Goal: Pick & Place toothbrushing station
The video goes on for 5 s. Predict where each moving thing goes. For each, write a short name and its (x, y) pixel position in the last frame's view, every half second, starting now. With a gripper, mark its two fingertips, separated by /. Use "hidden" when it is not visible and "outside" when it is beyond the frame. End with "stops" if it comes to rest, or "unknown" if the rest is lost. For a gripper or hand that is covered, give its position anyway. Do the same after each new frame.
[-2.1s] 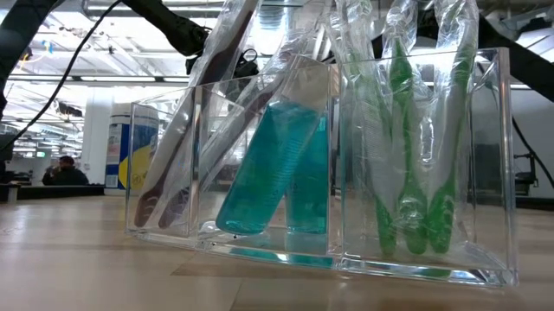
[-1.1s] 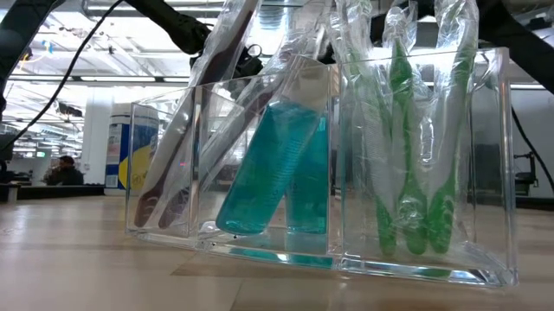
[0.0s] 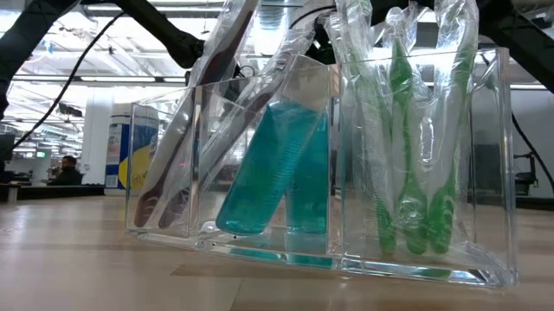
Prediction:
robot's left gripper: (257, 132)/(262, 127) (270, 144)/(271, 143) (284, 170)/(284, 170) (279, 184)/(279, 184) (257, 198)/(257, 198) (283, 155)/(283, 155) (292, 88)/(293, 87) (245, 45)/(251, 36) (242, 65)/(248, 57) stops
robot's right gripper: (296, 131)/(296, 131) (313, 108)/(313, 108) (343, 52)/(343, 52) (348, 41)/(348, 41) (349, 39)/(349, 39) (344, 36)/(344, 36) (346, 99)/(346, 101) (335, 146)/(343, 153) (328, 156)/(336, 161) (334, 156)/(342, 161) (320, 141)/(322, 144)

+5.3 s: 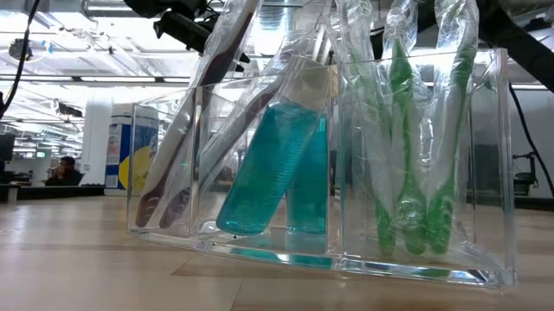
robot's left gripper: (244, 69)/(249, 61) (244, 68)/(249, 61) (244, 67)/(249, 60) (244, 66)/(250, 59) (244, 66)/(250, 59) (244, 66)/(250, 59) (244, 66)/(250, 59) (246, 66)/(251, 58) (245, 68)/(251, 60) (244, 80)/(249, 72) (238, 65)/(243, 57)
robot's right gripper: (327, 143)/(330, 146) (343, 153)/(346, 157) (361, 165)/(365, 168) (366, 177)/(366, 178) (360, 196)/(360, 196) (347, 196)/(347, 196) (333, 197)/(333, 197) (327, 175)/(327, 175) (337, 201)/(337, 201) (289, 170)/(289, 170) (316, 181)/(316, 181)

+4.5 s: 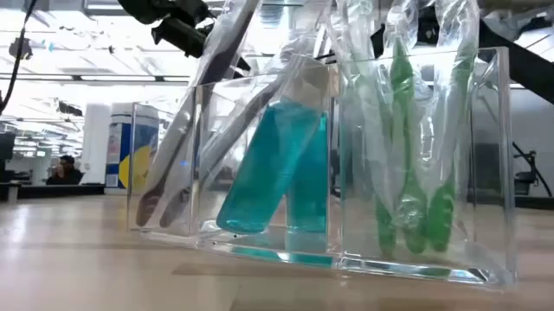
robot's left gripper: (244, 80)/(249, 72) (238, 65)/(243, 57) (237, 66)/(242, 58) (239, 65)/(243, 57) (229, 89)/(235, 81) (264, 146)/(278, 134) (273, 185)/(289, 174) (273, 193)/(281, 188) (289, 183)/(290, 181) (282, 174)/(301, 156) (259, 196)/(278, 182)
robot's right gripper: (289, 170)/(289, 170) (316, 181)/(316, 181) (318, 200)/(318, 200) (293, 180)/(293, 180) (323, 120)/(323, 120) (362, 28)/(365, 37) (360, 26)/(364, 39) (347, 27)/(349, 38) (348, 3)/(350, 13) stops

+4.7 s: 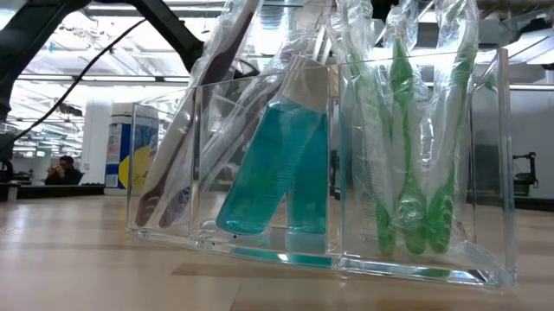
wrapped purple toothbrush: hidden hidden hidden hidden (247, 112) (255, 30) (270, 16) (269, 13) (267, 11) (266, 10) (272, 12)
robot's left gripper: (263, 180)/(283, 165) (266, 205)/(286, 190) (280, 210)/(286, 205) (296, 170)/(296, 170) (287, 64)/(287, 64) (262, 5)/(262, 5) outside outside outside outside outside
robot's right gripper: (349, 6)/(352, 17) (349, 6)/(351, 17) (349, 6)/(351, 17) (349, 7)/(351, 16) (348, 9)/(351, 21) (335, 12)/(337, 24) (311, 4)/(313, 18) outside/(291, 3) outside outside outside

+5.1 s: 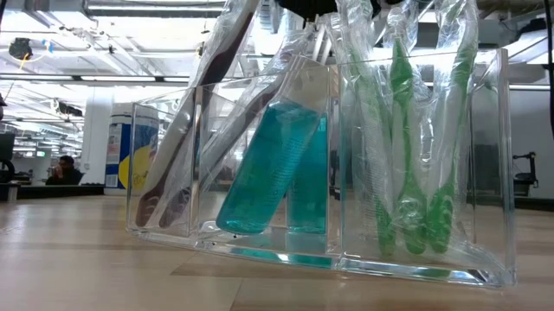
robot's left gripper: outside (256, 23)/outside (241, 21)/(242, 3) (241, 15)/outside outside (241, 2)/outside outside outside outside outside outside
robot's right gripper: outside (300, 2)/(300, 2) (316, 5)/(316, 5) outside outside outside outside outside outside outside outside

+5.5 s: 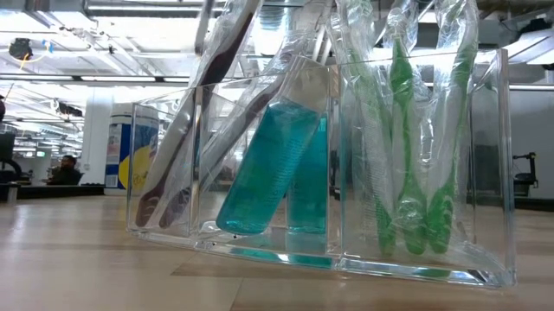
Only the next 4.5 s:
wrapped purple toothbrush: (206, 17) hidden hidden hidden (188, 95) (181, 105) (177, 109) stops
clear acrylic organizer with toiletries: (321, 168) (321, 168) (321, 168) (321, 168) (321, 168) (303, 168) (292, 168) stops
robot's left gripper: outside outside outside outside outside (219, 19)/(219, 18) (219, 24)/(218, 15) outside outside outside

